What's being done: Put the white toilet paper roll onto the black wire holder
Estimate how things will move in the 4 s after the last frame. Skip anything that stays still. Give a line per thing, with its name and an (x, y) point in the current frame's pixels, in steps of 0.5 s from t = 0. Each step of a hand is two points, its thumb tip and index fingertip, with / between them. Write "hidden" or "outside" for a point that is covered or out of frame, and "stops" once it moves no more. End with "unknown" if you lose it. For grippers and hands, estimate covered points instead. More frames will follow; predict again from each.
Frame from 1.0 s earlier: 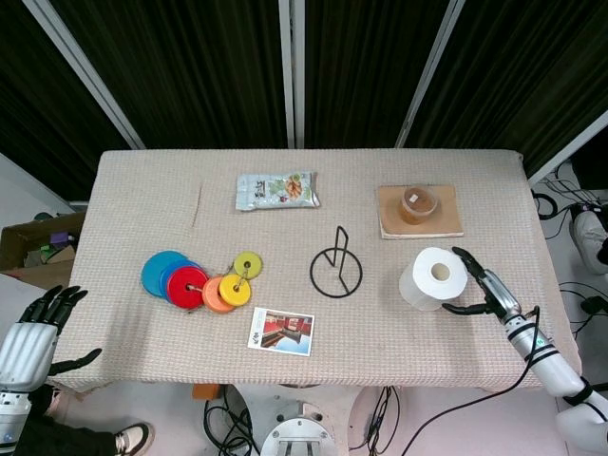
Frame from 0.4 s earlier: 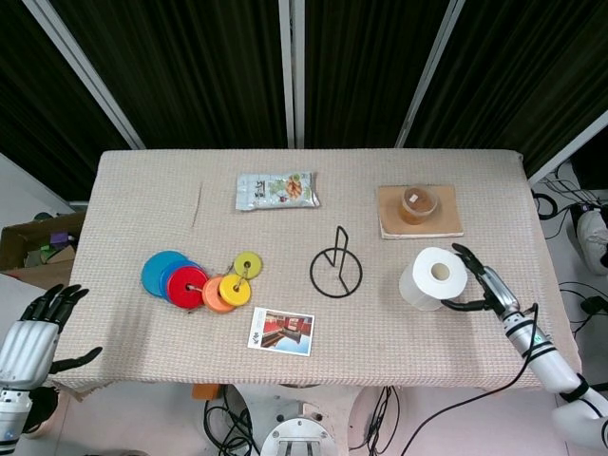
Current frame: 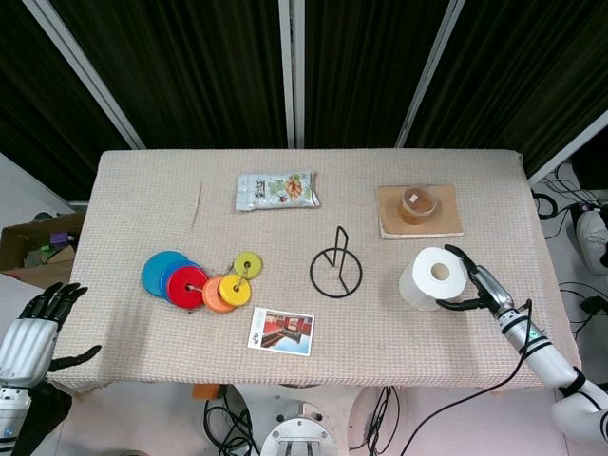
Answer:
white toilet paper roll: (433, 279) (433, 278) (437, 247) (401, 219) (350, 222) (349, 225) (346, 241) (338, 264) (337, 264)
right robot hand: (436, 301)/(445, 246) (436, 295)/(444, 249) (444, 276)/(456, 216) (414, 261)/(422, 181) (359, 261)/(359, 182) (356, 259)/(356, 188) (352, 265)/(356, 197) (382, 279)/(388, 204) (431, 290)/(440, 220)

